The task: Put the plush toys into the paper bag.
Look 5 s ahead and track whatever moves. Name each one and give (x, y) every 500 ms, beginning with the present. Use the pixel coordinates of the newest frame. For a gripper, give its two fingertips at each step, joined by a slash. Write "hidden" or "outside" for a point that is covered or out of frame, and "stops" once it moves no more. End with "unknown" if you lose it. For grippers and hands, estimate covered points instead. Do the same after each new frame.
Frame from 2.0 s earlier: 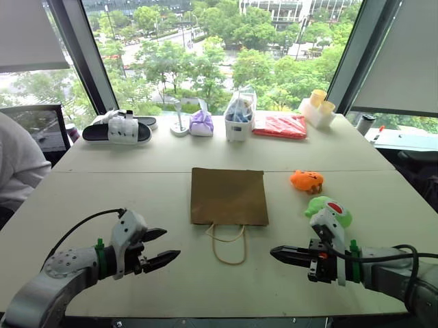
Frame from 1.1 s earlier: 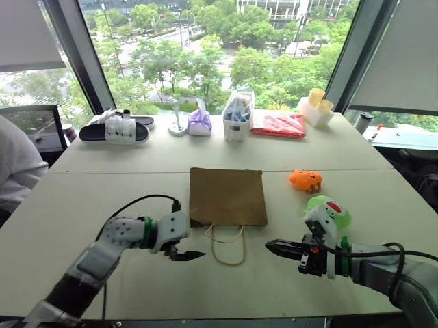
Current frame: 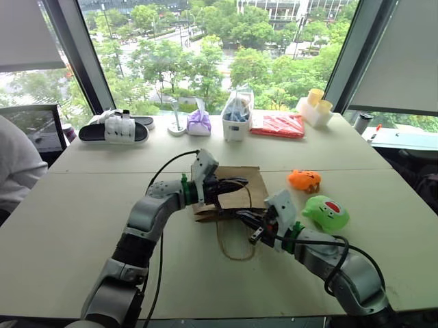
brown paper bag: (230, 193) (231, 192) (232, 194) (229, 193) (230, 191) (232, 189) (234, 190) (236, 187) stops
green plush toy: (325, 212) (325, 212) (325, 212) (325, 212) (325, 212) (324, 212) (318, 211) (319, 208) (306, 192) (270, 193) (240, 191)
left gripper: (248, 180)/(248, 182) (247, 170)/(246, 173) (251, 157)/(250, 160) (255, 142)/(254, 145) (263, 141)/(262, 144) (254, 143)/(253, 145) (260, 143)/(259, 145) (257, 143)/(256, 146) (255, 138)/(255, 140) (259, 138)/(258, 140) (264, 139)/(264, 141)
right gripper: (234, 214)/(237, 212) (246, 213)/(250, 210) (231, 204)/(234, 202) (224, 207)/(229, 203) (227, 208)/(232, 203) (249, 206)/(254, 201) (294, 208)/(303, 199) (305, 205)/(314, 198) (298, 190)/(303, 183) (263, 192)/(267, 186) (229, 192)/(233, 184)

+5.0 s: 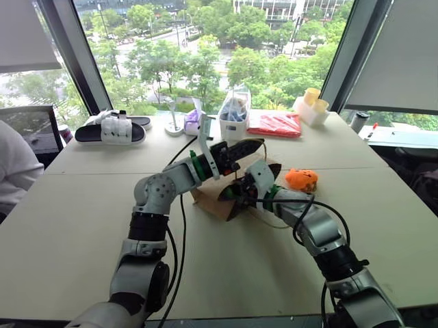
green plush toy: (240, 191) (238, 189) (234, 193) (235, 191) (234, 190) (234, 188) (236, 187) (235, 184) (237, 186) stops
orange plush toy: (302, 180) (302, 180) (302, 180) (301, 179) (302, 178) (296, 177) (264, 183) (255, 172) (249, 178) (250, 183) (253, 181)
left gripper: (264, 139)/(264, 141) (253, 133)/(253, 135) (253, 135)/(253, 137) (249, 133)/(248, 135) (247, 131)/(246, 133) (252, 123)/(251, 125) (257, 120)/(256, 122) (256, 120)/(255, 122) (253, 120)/(253, 122) (248, 121)/(247, 124) (243, 117)/(243, 119)
right gripper: (229, 192)/(233, 184) (239, 199)/(249, 180) (302, 165)/(331, 161) (290, 175)/(308, 169) (293, 175)/(301, 171) (290, 174)/(296, 170) (260, 180)/(266, 176) (246, 169)/(252, 165) (237, 181)/(252, 165) (304, 195)/(329, 193) (308, 188)/(327, 187)

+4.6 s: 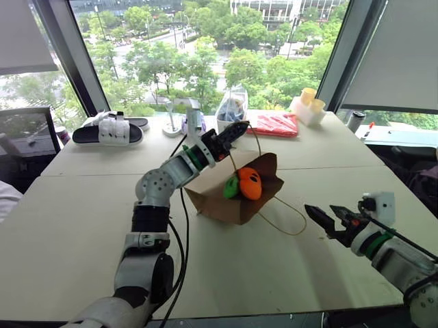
brown paper bag: (233, 187) (238, 185) (242, 184) (245, 185) (242, 195) (243, 195) (248, 195) (250, 195) (259, 193) (276, 189) (272, 190)
green plush toy: (237, 186) (240, 185) (244, 185) (247, 186) (245, 194) (246, 194) (250, 194) (251, 194) (257, 194) (269, 193) (266, 196)
orange plush toy: (250, 183) (254, 181) (259, 178) (261, 177) (255, 183) (255, 183) (260, 184) (260, 184) (269, 185) (287, 188) (282, 189)
left gripper: (249, 122)/(248, 124) (242, 116)/(241, 118) (234, 110)/(234, 112) (229, 110)/(229, 112) (229, 133)/(230, 135) (198, 178)/(201, 180) (206, 197)/(218, 213) (223, 199)/(237, 223) (235, 196)/(242, 208) (244, 182)/(247, 185) (239, 180)/(244, 194)
right gripper: (305, 204)/(329, 205) (309, 183)/(326, 183) (314, 162)/(323, 161) (314, 148)/(316, 146) (294, 161)/(296, 159) (271, 215)/(278, 213) (240, 215)/(242, 213) (236, 212)/(239, 210) (245, 225)/(249, 222) (263, 245)/(266, 243) (264, 249)/(267, 246)

